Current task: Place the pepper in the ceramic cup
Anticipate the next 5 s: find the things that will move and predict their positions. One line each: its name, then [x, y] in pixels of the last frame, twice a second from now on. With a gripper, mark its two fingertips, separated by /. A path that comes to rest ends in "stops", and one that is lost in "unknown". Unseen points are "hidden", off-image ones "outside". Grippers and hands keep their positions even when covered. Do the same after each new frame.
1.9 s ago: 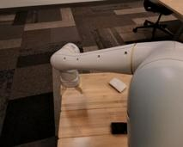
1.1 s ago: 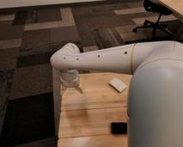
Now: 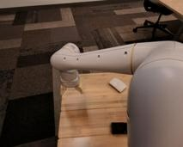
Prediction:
robot's right gripper: [64, 96]/[81, 94] [63, 96]/[81, 94] [64, 96]/[81, 94] [64, 96]/[81, 94] [63, 96]/[81, 94] [65, 96]/[83, 94] [80, 91]/[97, 90] [99, 89]/[118, 89] [99, 89]/[118, 88] [119, 88]/[139, 91] [146, 94]/[169, 99]

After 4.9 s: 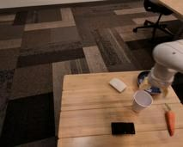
orange pepper: [170, 121] [170, 121] [170, 121] [170, 121] [170, 121] [170, 121] [170, 120] [170, 119] [167, 109] [162, 96] [153, 90]
robot's right gripper: [142, 92]/[164, 97] [150, 95]/[173, 100] [161, 97]/outside [163, 102]/outside [163, 106]/outside [161, 109]/[181, 115] [163, 111]/[175, 114] [167, 112]/[171, 113] [164, 99]/[168, 99] [158, 85]/[162, 84] [145, 81]/[148, 81]

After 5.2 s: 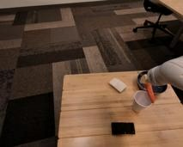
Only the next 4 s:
orange pepper: [149, 89] [144, 88] [144, 91] [144, 95] [144, 98] [143, 100] stops
white cup: [142, 101] [142, 101] [142, 101] [142, 101] [143, 102] [144, 103] stops
robot's right gripper: [141, 80]/[144, 80] [136, 80]/[139, 79] [137, 81]/[140, 81] [139, 86]/[142, 85] [139, 88]/[142, 88] [137, 91]/[142, 90] [137, 91]/[142, 90] [133, 92]/[146, 89] [129, 93]/[150, 88]

